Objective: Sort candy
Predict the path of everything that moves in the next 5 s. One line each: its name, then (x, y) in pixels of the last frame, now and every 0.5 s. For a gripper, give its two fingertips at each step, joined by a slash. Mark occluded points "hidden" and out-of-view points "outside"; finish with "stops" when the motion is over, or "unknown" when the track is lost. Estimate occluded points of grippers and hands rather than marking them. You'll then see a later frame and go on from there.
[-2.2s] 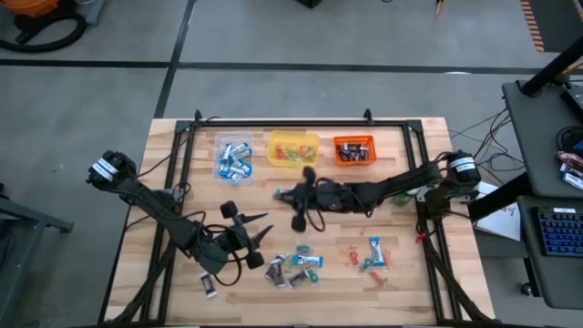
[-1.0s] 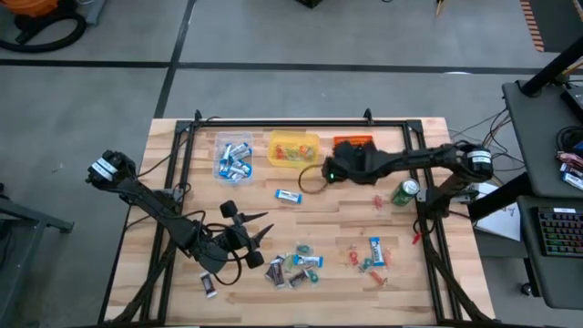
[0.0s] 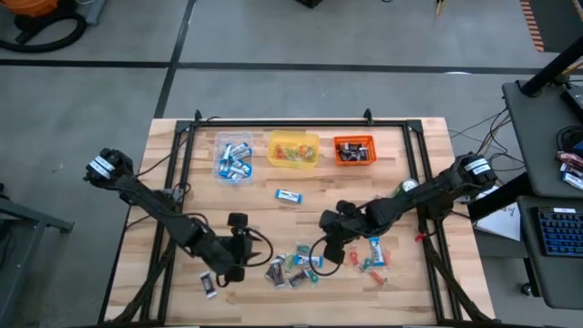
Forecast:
blue and white candy bar: (288, 196) (288, 196) (288, 196) (289, 196) (288, 200) (270, 188) (245, 157) (239, 148) stops
robot's left gripper: (262, 242)/(261, 252) (280, 209)/(281, 218) (285, 195)/(285, 204) (286, 194)/(285, 201) (286, 199)/(286, 200) (275, 201)/(275, 201) (237, 152)/(237, 152) (234, 144)/(234, 144) (232, 145)/(236, 150) (247, 181)/(249, 186) (251, 224)/(252, 230)
robot's right gripper: (324, 239)/(326, 233) (321, 231)/(323, 225) (320, 231)/(322, 225) (318, 230)/(320, 224) (318, 230)/(320, 224) (317, 230)/(318, 224) (315, 230)/(317, 224) (314, 230)/(316, 224) (314, 231)/(315, 225) (311, 230)/(313, 224) (312, 239)/(313, 234)

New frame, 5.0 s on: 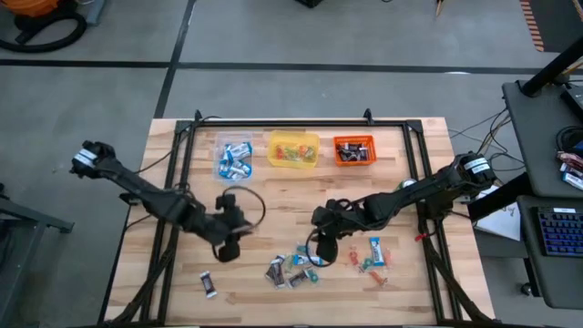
robot's left gripper: (251, 224)/(252, 230) (261, 241)/(261, 248) (263, 240)/(263, 247) (264, 240)/(264, 246) (264, 239)/(264, 246) (263, 239)/(264, 246) (247, 243)/(248, 250) (218, 270)/(221, 276) (202, 276)/(208, 280) (202, 280)/(210, 285) (209, 276)/(213, 279)
robot's right gripper: (312, 239)/(313, 234) (316, 250)/(316, 243) (309, 253)/(310, 242) (303, 253)/(305, 242) (303, 243)/(303, 242) (296, 227)/(296, 227) (299, 153)/(299, 152) (301, 147)/(302, 147) (299, 150)/(303, 143) (297, 152)/(302, 146) (297, 155)/(301, 149)

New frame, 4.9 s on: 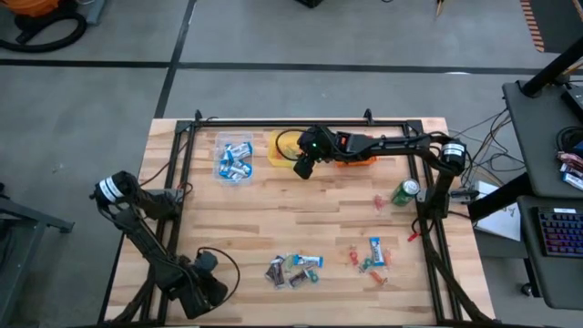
brown chocolate bar: hidden hidden (233, 241) (247, 217) (260, 213) (266, 215) (263, 214) (265, 214) (268, 216) hidden hidden
robot's left gripper: (206, 277)/(211, 281) (227, 263)/(227, 263) (233, 247)/(233, 247) (245, 214)/(245, 214) (262, 211)/(262, 211) (267, 213)/(267, 213) (263, 211)/(263, 211) (266, 213)/(266, 213) (269, 213)/(269, 213) (263, 209)/(267, 215) (248, 199)/(253, 206)
robot's right gripper: (297, 155)/(301, 148) (297, 157)/(300, 151) (294, 176)/(297, 170) (281, 218)/(282, 211) (277, 220)/(281, 210) (270, 221)/(274, 210) (270, 223)/(274, 212) (266, 222)/(271, 211) (268, 219)/(270, 213) (273, 212)/(274, 212) (333, 158)/(333, 157)

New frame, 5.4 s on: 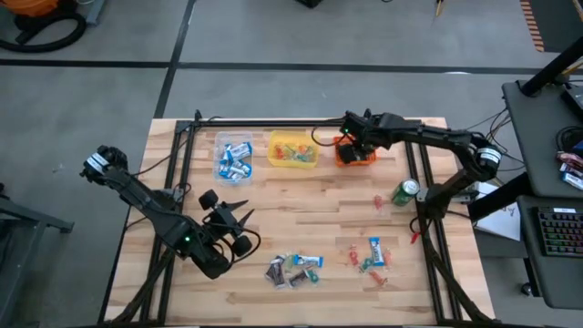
red wrapped candy: (378, 201) (378, 201) (378, 201) (378, 201) (378, 201) (380, 201) hidden hidden (350, 204) hidden hidden
robot's left gripper: (249, 201)/(254, 208) (249, 202)/(254, 209) (252, 217)/(255, 224) (251, 222)/(252, 230) (249, 219)/(250, 227) (249, 219)/(250, 227) (250, 220)/(251, 227) (254, 225)/(255, 233) (259, 224)/(260, 232) stops
robot's right gripper: (360, 149)/(360, 148) (359, 150)/(365, 147) (343, 161)/(349, 157) (363, 200)/(368, 194) (376, 209)/(380, 201) (374, 207)/(377, 199) (374, 203)/(374, 203) (325, 205)/(325, 205) (344, 199)/(345, 197) (348, 205)/(355, 199) (340, 202)/(341, 201)

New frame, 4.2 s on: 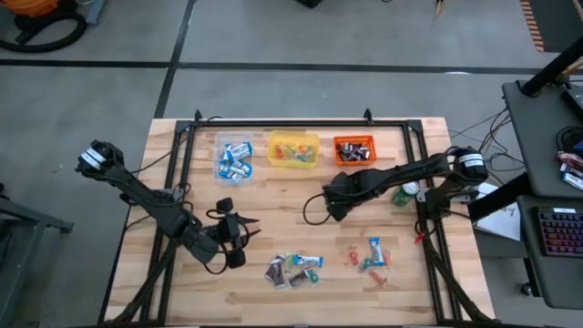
brown chocolate bar: (278, 274) (278, 274) (278, 274) (278, 274) (278, 274) (278, 274) (278, 274) (278, 273) (279, 270) (278, 265) (277, 251)
robot's left gripper: (259, 222)/(261, 229) (259, 220)/(261, 228) (257, 227)/(258, 234) (254, 242)/(254, 249) (256, 237)/(257, 244) (263, 246)/(264, 258) (272, 260)/(272, 274) (274, 259)/(275, 272) (274, 259)/(275, 269) (272, 260)/(273, 262) (274, 249)/(274, 251)
robot's right gripper: (345, 201)/(351, 197) (346, 205)/(351, 200) (320, 194)/(320, 194) (297, 141)/(298, 140) (295, 144)/(301, 138) (297, 196)/(300, 186) (303, 227)/(306, 216) (305, 230)/(308, 220) (305, 226)/(309, 216) (297, 228)/(301, 218) (285, 252)/(285, 241)

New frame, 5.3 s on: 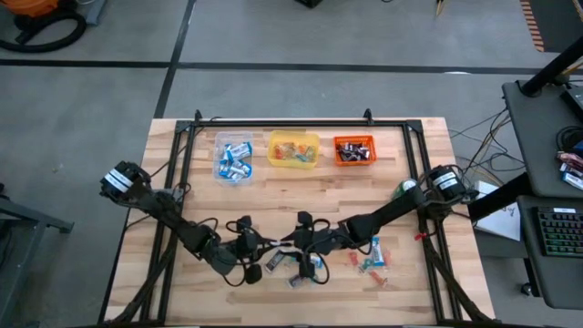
brown chocolate bar: (281, 243) (282, 243) hidden hidden hidden hidden (353, 151) stops
brown chocolate bar: (275, 261) (275, 261) (275, 261) (275, 261) (275, 261) (276, 260) (275, 259) (268, 256) (262, 254) stops
robot's left gripper: (276, 243)/(277, 245) (277, 243)/(277, 245) (269, 234)/(270, 240) (266, 232)/(267, 238) (266, 239)/(267, 246) (271, 254)/(272, 268) (271, 252)/(274, 264) (259, 250)/(261, 258) (257, 249)/(260, 260) (256, 247)/(260, 256) (256, 250)/(257, 252)
robot's right gripper: (281, 252)/(281, 241) (281, 243)/(281, 242) (301, 209)/(301, 208) (365, 146)/(365, 146) (361, 145)/(367, 142) (339, 162)/(346, 157) (329, 189)/(335, 183) (321, 199)/(327, 193) (320, 203)/(326, 197) (316, 208)/(322, 202) (307, 218)/(312, 211)

